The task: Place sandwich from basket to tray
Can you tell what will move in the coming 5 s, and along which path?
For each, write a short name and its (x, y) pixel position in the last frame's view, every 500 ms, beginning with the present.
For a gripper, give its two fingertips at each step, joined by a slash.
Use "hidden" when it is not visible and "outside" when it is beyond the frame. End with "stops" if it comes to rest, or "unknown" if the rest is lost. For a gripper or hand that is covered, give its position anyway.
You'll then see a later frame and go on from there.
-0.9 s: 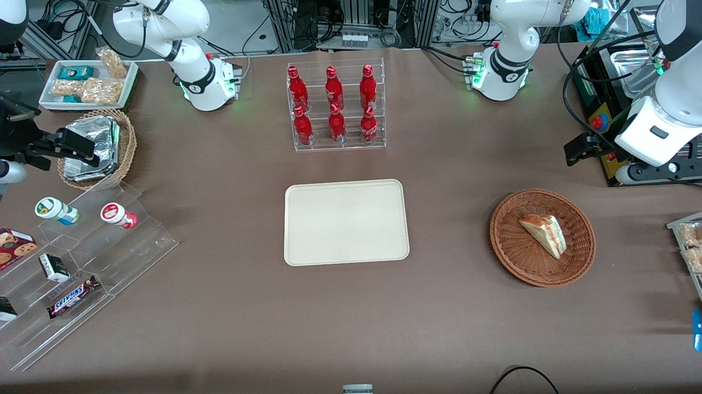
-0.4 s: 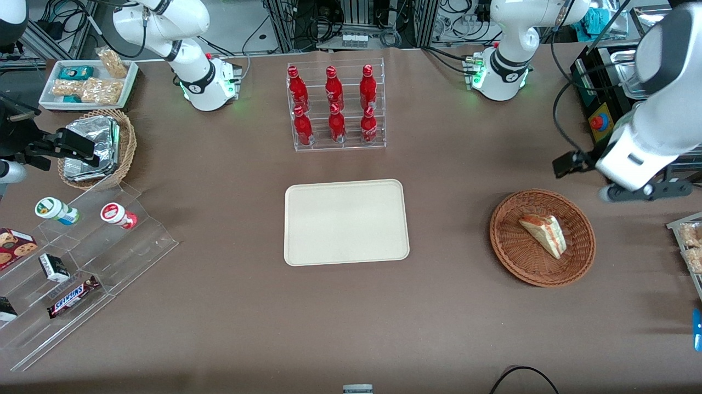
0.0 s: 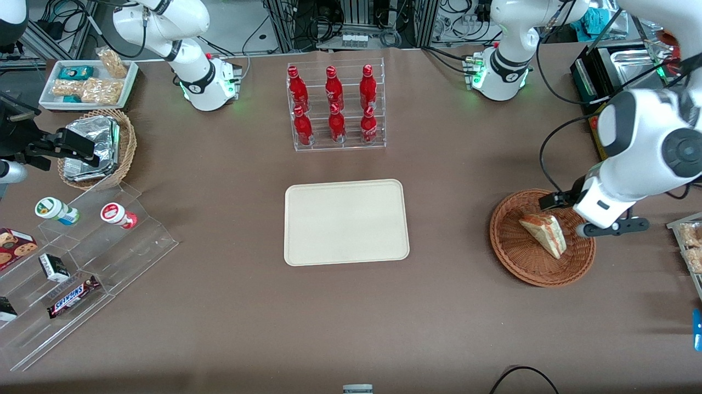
triangular sandwich: (545, 234) (545, 234) (545, 234) (545, 234) (533, 231) (509, 225) (453, 221) (373, 221) (347, 221) stops
gripper: (545, 207)/(581, 202) (537, 223)/(568, 217) (544, 235)/(565, 214) (547, 241)/(563, 217) (539, 237)/(549, 222) (534, 215)/(538, 212) (453, 210)/(458, 209) (367, 205)/(372, 205) (344, 215)/(349, 214) (340, 213)/(348, 212) (336, 210)/(365, 205)

